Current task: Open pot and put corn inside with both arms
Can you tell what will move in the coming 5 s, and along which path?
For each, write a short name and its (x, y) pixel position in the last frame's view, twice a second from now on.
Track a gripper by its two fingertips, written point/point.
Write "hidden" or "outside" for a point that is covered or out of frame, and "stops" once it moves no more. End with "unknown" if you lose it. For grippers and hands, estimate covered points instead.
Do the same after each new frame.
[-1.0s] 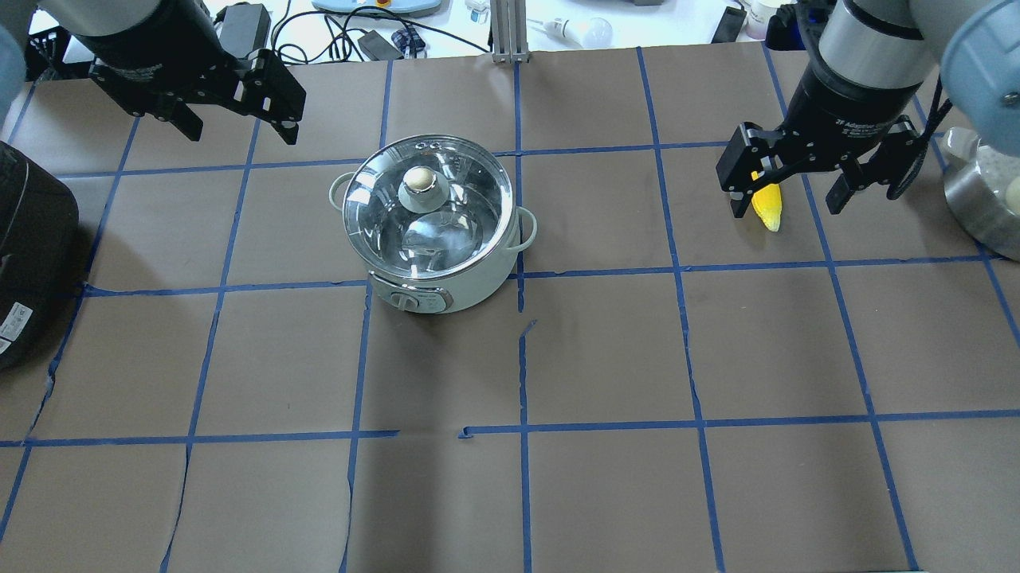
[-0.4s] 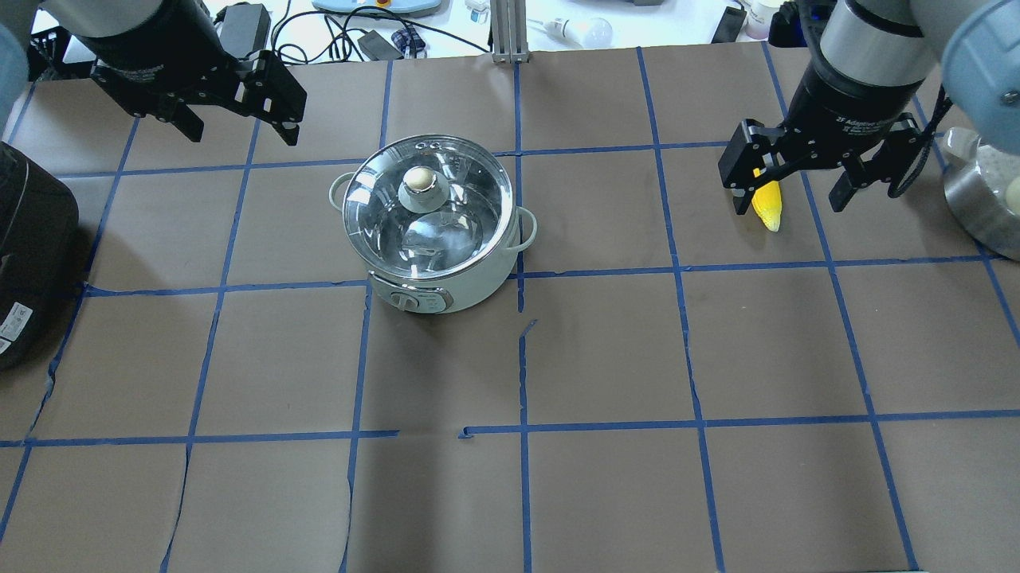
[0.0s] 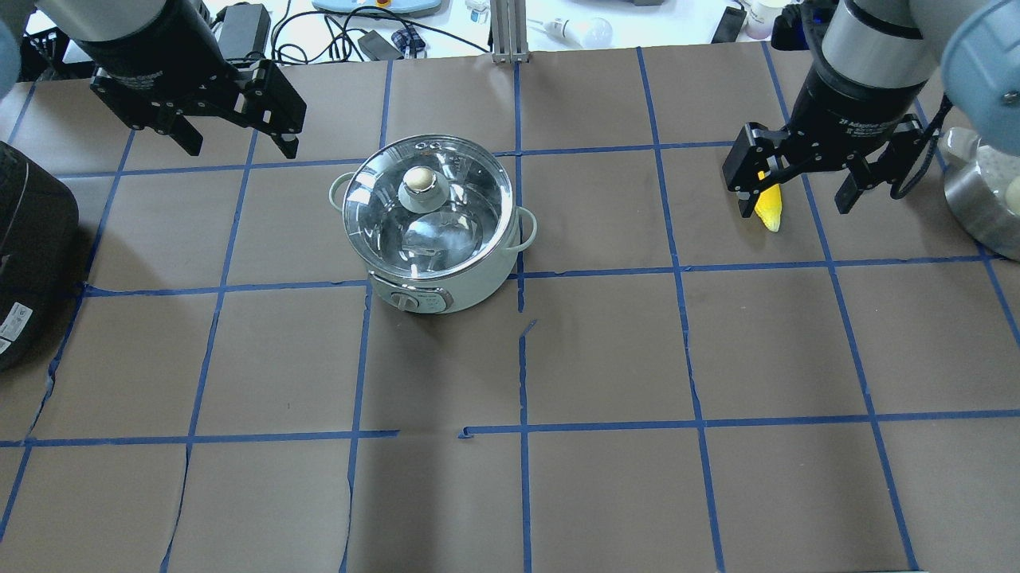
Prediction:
glass pot lid: (429, 207) (429, 207) (429, 207) (429, 207) (429, 207) (429, 207) (429, 207) (429, 207) (431, 206) (409, 185) (351, 200)
robot's left gripper: (204, 149)/(292, 151) (209, 157)/(295, 158) (209, 157)/(295, 158) (208, 142)/(294, 143) (286, 135)/(364, 130) (365, 158)/(432, 147) (391, 176)/(454, 166) (396, 183)/(454, 173) (409, 191)/(443, 186) (394, 170)/(428, 164) (264, 163)/(298, 156)
robot's right gripper: (747, 210)/(836, 207) (747, 208)/(837, 205) (747, 206)/(837, 204) (747, 205)/(836, 203) (746, 194)/(835, 192) (746, 193)/(834, 191) (747, 180)/(837, 180) (765, 156)/(850, 160) (763, 134)/(837, 138) (752, 143)/(816, 143) (751, 153)/(809, 150)

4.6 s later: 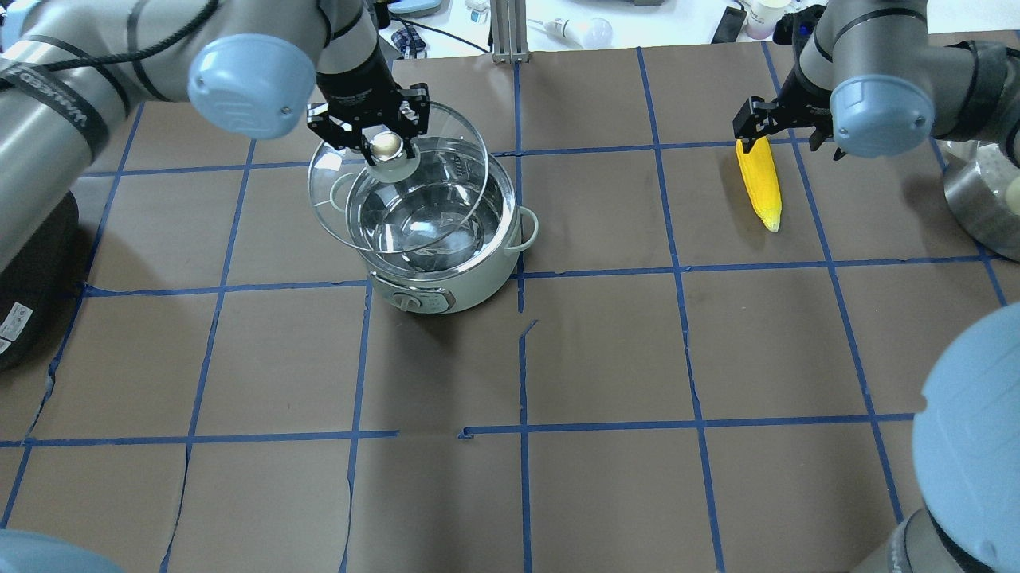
glass pot lid: (398, 177) (333, 208) (268, 239) (211, 267) (218, 265) (209, 268) (209, 273) (212, 275) stops
yellow corn cob: (760, 180) (760, 180) (760, 180) (761, 178) (748, 151) (662, 114) (521, 136) (493, 171) (464, 206) (453, 220) (453, 220)
robot's left gripper: (375, 161)/(409, 154) (217, 176)/(251, 168) (157, 225)/(188, 219) (192, 253)/(221, 250) (195, 248)/(224, 247) (187, 254)/(216, 251) (187, 258)/(216, 255) (184, 260)/(217, 257) (167, 251)/(219, 244) (156, 237)/(220, 224) (193, 214)/(269, 202)
robot's right gripper: (751, 145)/(813, 143) (752, 157)/(808, 153) (739, 169)/(790, 166) (737, 175)/(776, 173) (750, 144)/(776, 144) (643, 104)/(672, 106) (495, 122)/(519, 123) (440, 167)/(463, 167) (418, 182)/(469, 181) (443, 144)/(508, 143) (577, 93)/(652, 95)

